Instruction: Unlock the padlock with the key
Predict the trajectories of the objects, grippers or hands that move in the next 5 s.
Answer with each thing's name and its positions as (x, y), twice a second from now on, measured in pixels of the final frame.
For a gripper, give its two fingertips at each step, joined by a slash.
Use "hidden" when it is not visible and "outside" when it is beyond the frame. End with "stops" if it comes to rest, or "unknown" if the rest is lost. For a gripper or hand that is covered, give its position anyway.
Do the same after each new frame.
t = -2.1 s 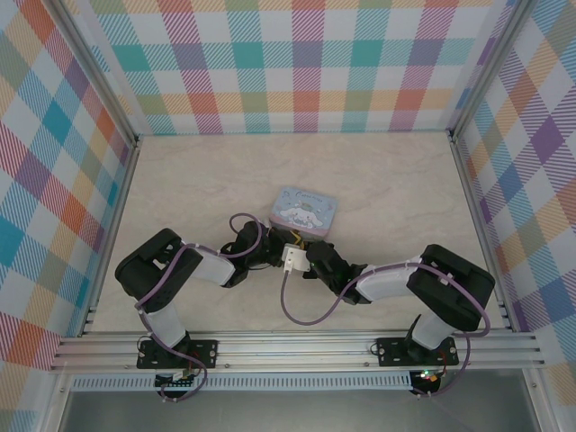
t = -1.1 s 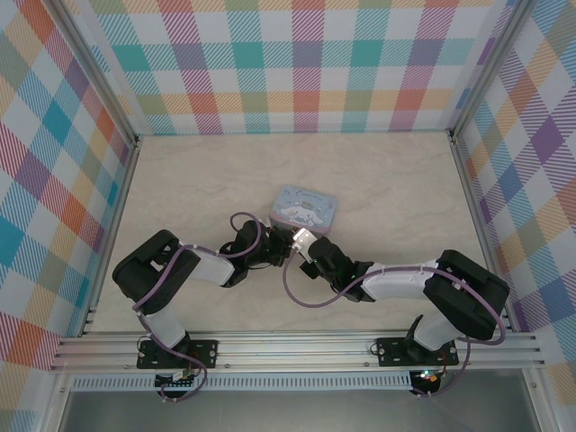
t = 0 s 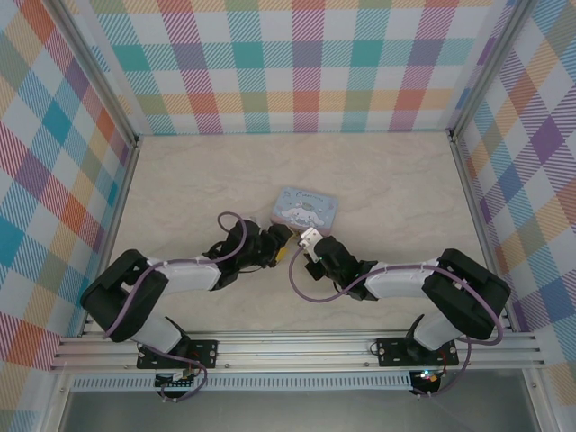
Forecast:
light blue cartoon tin box: (303, 214) (309, 213) (315, 212) stops
small blue padlock: (298, 240) (316, 235) (323, 237) (324, 237) (325, 238) (326, 238) (322, 239) (321, 239) (320, 239) stops
small silver key: hidden hidden hidden hidden hidden (328, 247) (318, 247) (317, 247) (316, 246) (313, 244) (310, 240)
robot's left gripper: (284, 248)/(292, 233) (243, 230)/(257, 210) (260, 220)/(278, 203) (273, 220)/(293, 205) (273, 225)/(291, 213) (274, 229)/(292, 217) (275, 229)/(293, 217) (279, 229)/(295, 218) stops
robot's right gripper: (309, 249)/(310, 249) (316, 246)/(317, 245) (327, 245)/(327, 245) (327, 245)/(327, 246) (328, 246)/(329, 246) (328, 248)/(330, 249) (334, 244)/(344, 247) (327, 240)/(333, 243) (320, 235)/(325, 237) (319, 232)/(323, 234) (319, 230)/(319, 230)

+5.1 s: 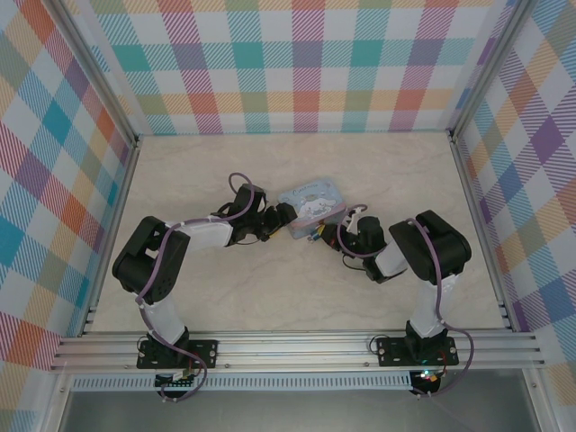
small blue padlock: (317, 235) (322, 234) (330, 231) (338, 236) (346, 246) (349, 257) (340, 268) (329, 279) stops
small silver key: (310, 239) (316, 238) (324, 236) (333, 242) (342, 253) (345, 264) (338, 277) (328, 289) stops
robot's left gripper: (280, 229)/(295, 218) (280, 230)/(295, 219) (279, 231)/(295, 219) (273, 227)/(289, 215) (267, 216)/(285, 204) (246, 196)/(270, 187) (215, 203)/(242, 196) (204, 209)/(232, 202) (200, 215)/(229, 207) (200, 217)/(229, 209) (195, 217)/(225, 209)
robot's right gripper: (320, 230)/(320, 230) (326, 228)/(326, 228) (334, 227)/(334, 227) (343, 233)/(343, 233) (351, 243)/(351, 243) (354, 252)/(355, 252) (342, 264)/(342, 264) (328, 275)/(329, 275) (328, 275)/(328, 275) (328, 270)/(333, 271) (343, 235)/(358, 234)

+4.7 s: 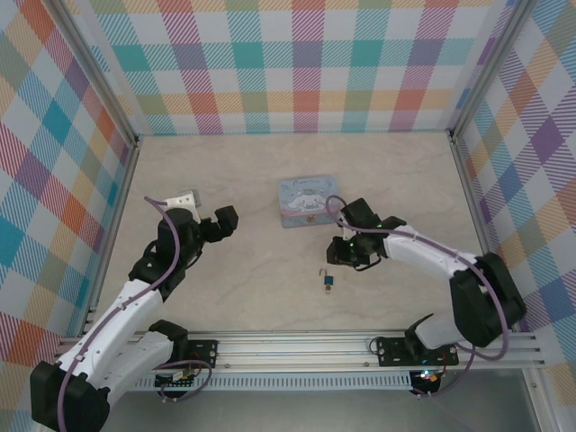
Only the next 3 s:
robot's left gripper: (200, 216)/(229, 209) (190, 217)/(221, 208) (171, 217)/(203, 207) (174, 223)/(206, 216) (178, 222)/(209, 219) (182, 213)/(212, 211) (183, 213)/(213, 211)
robot's right gripper: (330, 260)/(336, 261) (358, 222)/(379, 220) (390, 224)/(423, 226) (380, 214)/(410, 214) (380, 203)/(409, 203) stops

